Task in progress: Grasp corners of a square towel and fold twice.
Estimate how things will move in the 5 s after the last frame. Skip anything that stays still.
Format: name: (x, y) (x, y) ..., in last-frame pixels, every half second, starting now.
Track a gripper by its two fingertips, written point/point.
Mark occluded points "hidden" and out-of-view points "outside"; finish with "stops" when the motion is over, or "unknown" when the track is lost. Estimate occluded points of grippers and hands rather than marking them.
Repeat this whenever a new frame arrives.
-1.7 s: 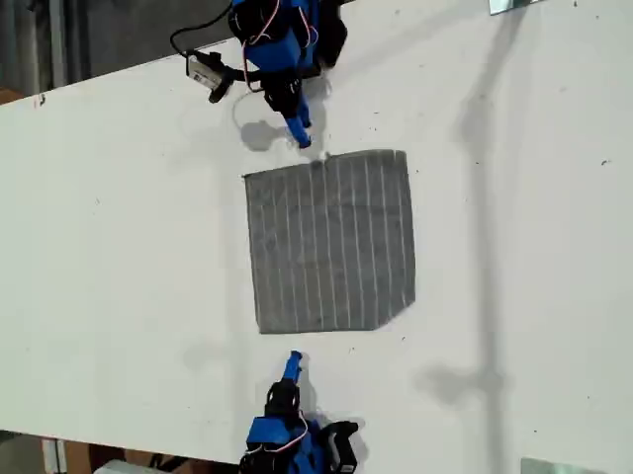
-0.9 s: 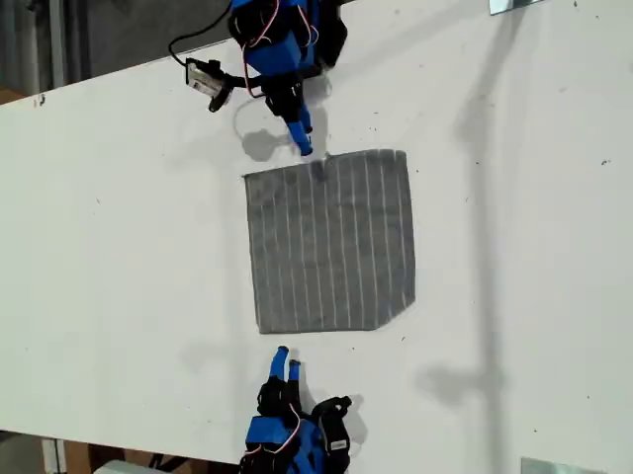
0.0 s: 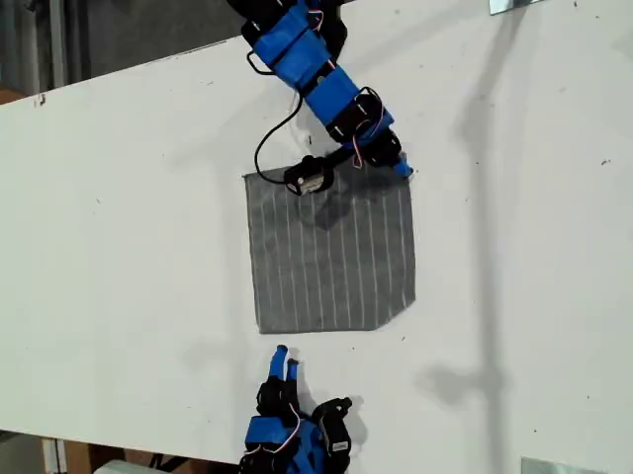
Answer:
gray striped towel: (330, 243) (330, 243) (331, 244) (331, 244) (331, 244) (332, 244) (333, 245) (330, 247) (326, 249) (321, 251) (299, 251)
left gripper: (282, 347)/(293, 360) (282, 347)/(293, 360) (294, 353)/(301, 368) (338, 344)/(340, 364) (378, 313)/(374, 329) (395, 291)/(389, 304) (400, 294)/(396, 303) (396, 299)/(394, 305) (391, 303)/(389, 308) (382, 307)/(380, 311) (325, 313)/(323, 318)
right gripper: (409, 174)/(403, 157) (405, 179)/(398, 161) (400, 177)/(397, 166) (399, 176)/(398, 168) (399, 176)/(398, 168) (399, 176)/(398, 168) (399, 176)/(398, 168) (390, 175)/(389, 167) (378, 173)/(377, 166) (363, 172)/(362, 165) (306, 179)/(306, 172)

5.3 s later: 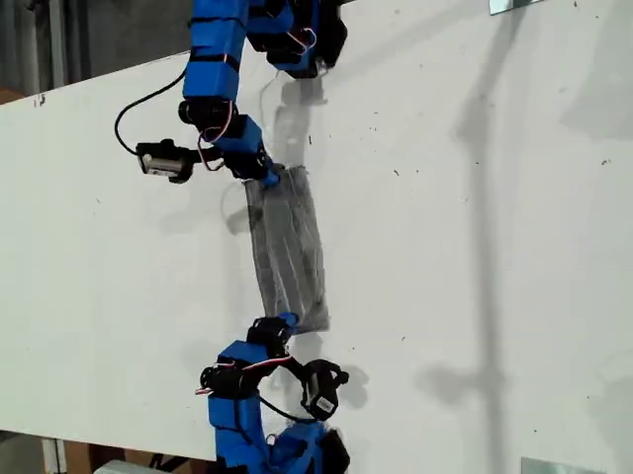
gray striped towel: (288, 251) (286, 252) (284, 252) (283, 252) (283, 252) (284, 256) (284, 256) (284, 261) (283, 266) stops
left gripper: (295, 317)/(293, 322) (293, 319)/(291, 324) (291, 320)/(289, 325) (295, 319)/(293, 324) (297, 316)/(295, 322) (300, 305)/(297, 341) (287, 324)/(287, 357) (281, 333)/(284, 363) (275, 342)/(282, 368) (269, 351)/(280, 373) (269, 351)/(280, 373)
right gripper: (275, 183)/(276, 176) (276, 184)/(277, 177) (277, 184)/(278, 177) (287, 182)/(286, 175) (287, 182)/(286, 175) (286, 190)/(275, 152) (290, 195)/(277, 156) (289, 200)/(276, 162) (289, 205)/(274, 169) (288, 211)/(273, 176) (284, 220)/(269, 185)

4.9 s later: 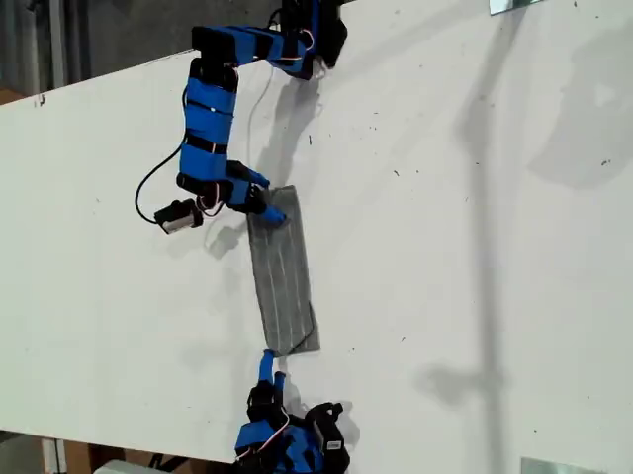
gray striped towel: (283, 271) (282, 270) (275, 261) (274, 250) (273, 243) (270, 229) (268, 210) (266, 191) (269, 208) (270, 219) (265, 218)
right gripper: (284, 219)/(268, 185) (286, 221)/(272, 185) (273, 206)/(265, 168) (272, 195)/(265, 159) (271, 187)/(264, 156) (264, 169)/(261, 158) (260, 152)/(257, 141) (255, 135)/(253, 123) (259, 176)/(256, 168) (260, 218)/(257, 211) (263, 238)/(250, 214)

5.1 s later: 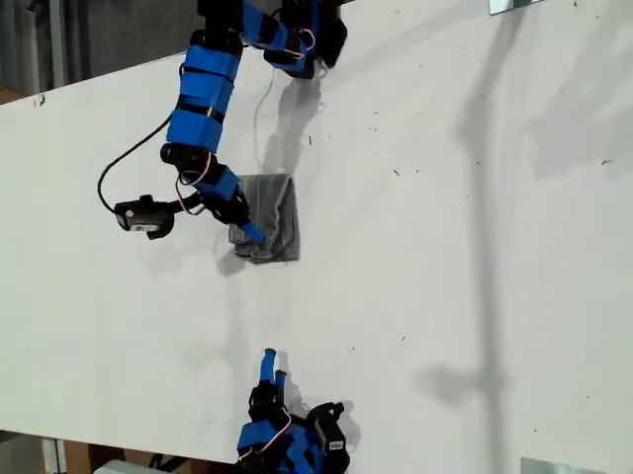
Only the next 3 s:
left gripper: (271, 350)/(281, 371) (272, 350)/(281, 371) (277, 350)/(285, 368) (284, 354)/(291, 368) (299, 363)/(300, 370) stops
right gripper: (263, 240)/(249, 214) (274, 189)/(271, 164) (314, 157)/(315, 134) (318, 143)/(320, 122) (313, 144)/(314, 124) stops

